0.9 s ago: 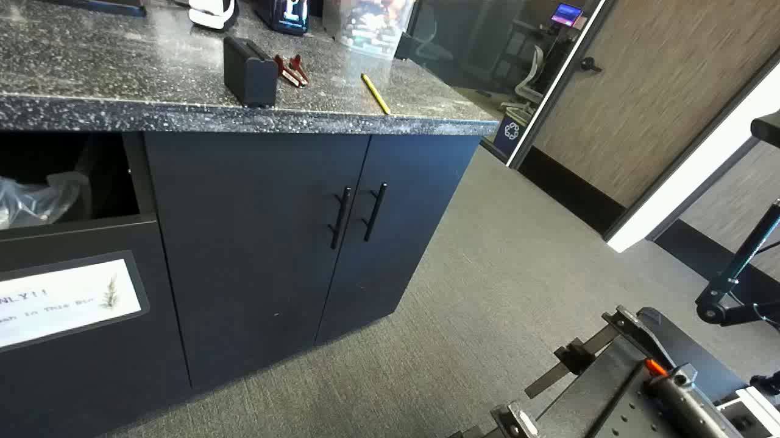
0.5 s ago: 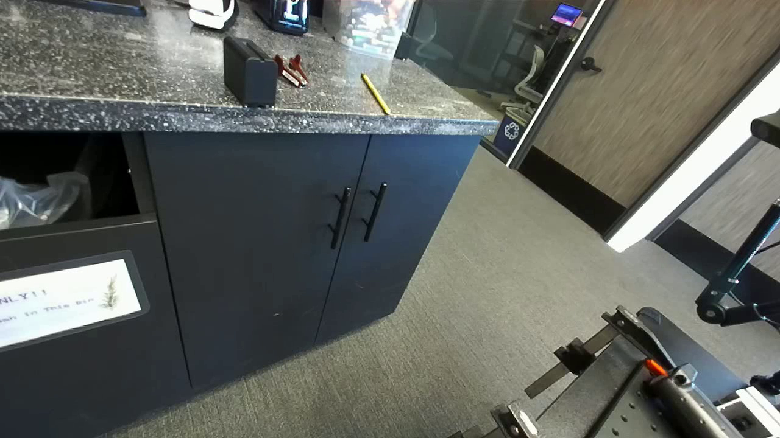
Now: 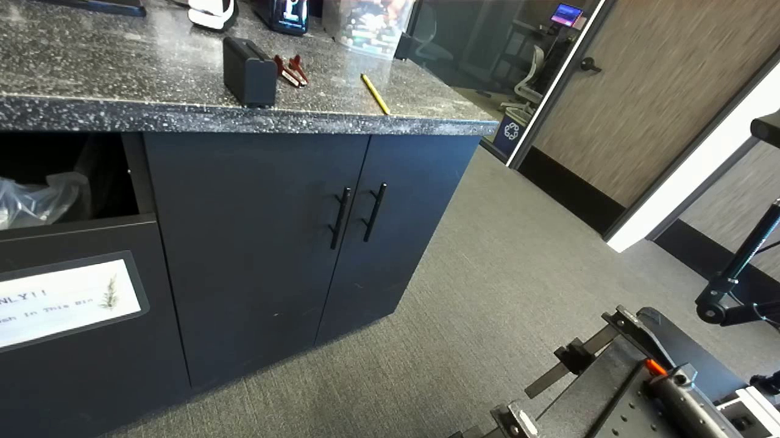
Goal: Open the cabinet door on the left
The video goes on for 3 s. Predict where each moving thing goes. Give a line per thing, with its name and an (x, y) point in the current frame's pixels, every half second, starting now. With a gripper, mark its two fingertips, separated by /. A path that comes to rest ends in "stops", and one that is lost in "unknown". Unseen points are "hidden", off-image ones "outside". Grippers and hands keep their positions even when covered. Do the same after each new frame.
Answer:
gripper: outside (672, 183)/(633, 199) (521, 244)/(470, 262) (431, 253)/(386, 263) (388, 235)/(344, 240) (371, 221)/(327, 227) (356, 217)/(322, 222)

